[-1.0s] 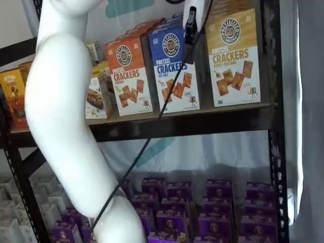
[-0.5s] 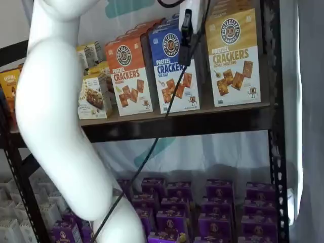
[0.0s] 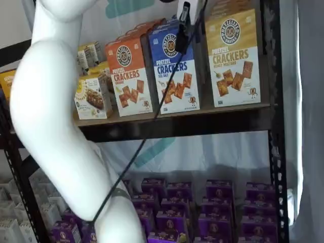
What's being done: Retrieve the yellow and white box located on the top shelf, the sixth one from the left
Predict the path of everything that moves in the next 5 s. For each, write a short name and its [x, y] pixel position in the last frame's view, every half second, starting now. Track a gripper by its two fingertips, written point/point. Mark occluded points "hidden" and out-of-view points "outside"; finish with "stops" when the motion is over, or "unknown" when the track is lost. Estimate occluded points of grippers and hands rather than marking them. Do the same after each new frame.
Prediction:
gripper: [181, 51]/[189, 31] [184, 40]/[193, 18] [192, 34]/[200, 10] [201, 30]/[208, 5] [207, 28]/[212, 4] [211, 31]/[215, 7] [215, 31]/[218, 9] [217, 32]/[219, 11] [218, 35]/[219, 15] [220, 37]/[221, 20] [220, 39]/[221, 22]

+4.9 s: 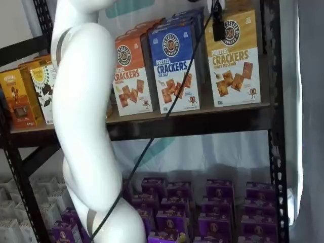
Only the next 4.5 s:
yellow and white pretzel crackers box: [233, 60] [233, 60] [233, 60] [234, 60] [235, 60] [232, 59] [228, 58] [221, 67] [207, 83] [192, 96]
gripper: [220, 38]/[221, 22] [220, 39]/[221, 23] [219, 39]/[220, 24] [220, 38]/[221, 25] [221, 37]/[221, 25] [219, 35]/[219, 23] [214, 32]/[215, 20] [205, 41]/[207, 28] [191, 58]/[194, 45] [176, 70]/[180, 58]

